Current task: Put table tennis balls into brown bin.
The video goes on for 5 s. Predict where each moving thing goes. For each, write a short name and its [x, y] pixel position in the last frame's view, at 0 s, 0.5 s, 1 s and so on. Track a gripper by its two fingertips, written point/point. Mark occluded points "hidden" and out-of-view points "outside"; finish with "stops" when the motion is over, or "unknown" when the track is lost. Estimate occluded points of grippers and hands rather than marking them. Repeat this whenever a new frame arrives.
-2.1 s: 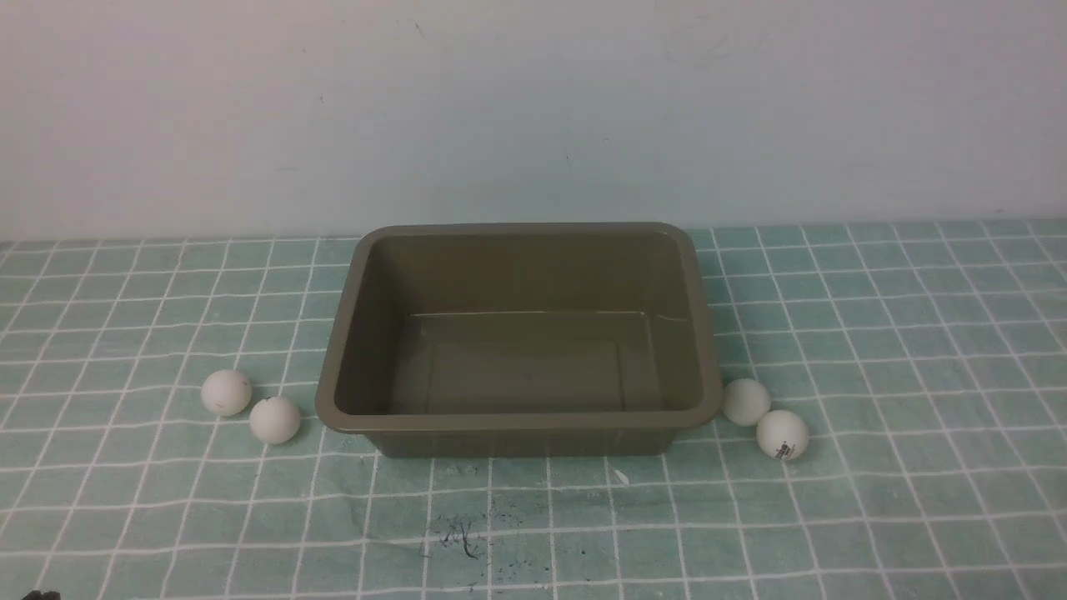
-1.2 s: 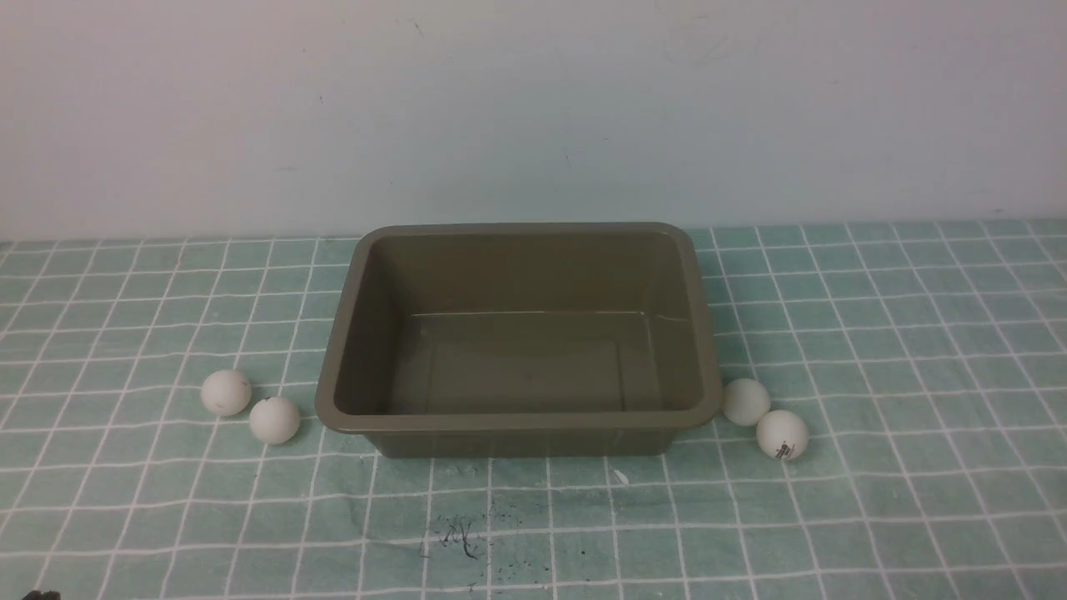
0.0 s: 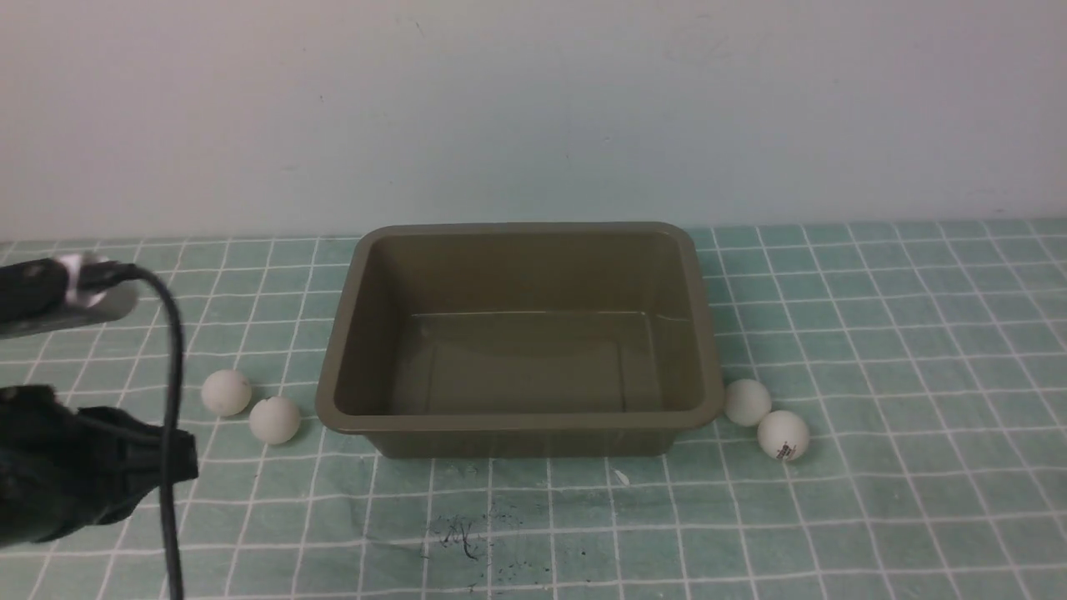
white table tennis ball: [275, 420] [275, 420] hidden hidden hidden [475, 381] [524, 361] [540, 342] [532, 337] [522, 332] [520, 339]
white table tennis ball: [225, 393] hidden hidden hidden [225, 393] [225, 393] [225, 393] [246, 387] [353, 352] [436, 358] [483, 389]
white ball with logo: [782, 435] [782, 435] [782, 435] [782, 435] [782, 435] [788, 429] [766, 387] [612, 333] [588, 322] [583, 312] [591, 311]
white table tennis ball: [745, 402] [745, 402] [745, 402] [745, 402] [745, 402] [751, 401] [777, 399] [782, 400] [781, 400] [799, 397] [724, 303]
robot's left gripper: [175, 451]/[175, 451] [259, 395]/[268, 396] [254, 420]/[303, 422] [257, 410]/[297, 413] [373, 306]/[411, 316] [310, 273]/[343, 277] [146, 347]/[156, 346] [206, 399]/[267, 397] [292, 250]/[329, 250] [394, 289]/[451, 297] [197, 135]/[197, 135]
robot's right gripper: outside outside outside [1034, 406]/[1037, 406] [837, 392]/[885, 388] [754, 426]/[803, 417] [744, 329]/[785, 329] [617, 243]/[677, 234] [834, 330]/[870, 330] [760, 404]/[810, 401] [707, 247]/[750, 245]

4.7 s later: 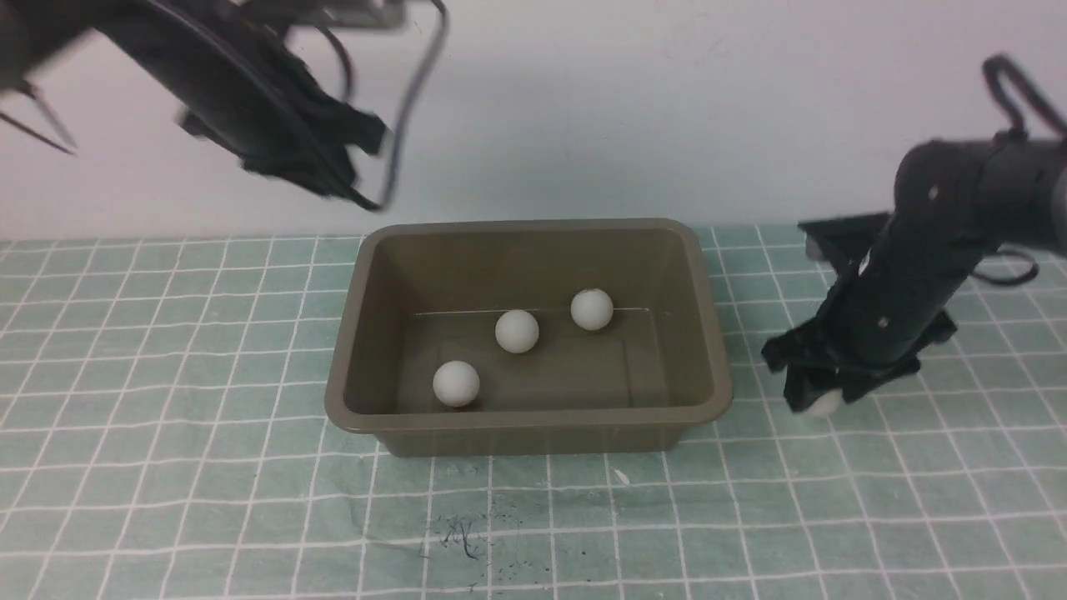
white table tennis ball: [517, 330] [522, 345] [539, 352] [556, 358] [569, 355] stops
white table tennis ball: [455, 383] [502, 393] [539, 392] [567, 392] [560, 393] [543, 393] [533, 391] stops
white ball with logo: [592, 308] [590, 313] [571, 315] [558, 317] [572, 317] stops
white table tennis ball: [819, 393] [660, 243] [651, 300] [642, 346] [637, 353] stops
robot's left gripper: [334, 181]/[344, 182] [164, 229]/[164, 229] [130, 383]/[130, 383] [136, 346]/[136, 346] [60, 340]/[60, 340] outside outside outside stops
robot's right gripper: [794, 397]/[836, 391] [643, 235]/[691, 228] [941, 34]/[954, 30] outside outside outside outside outside outside outside outside

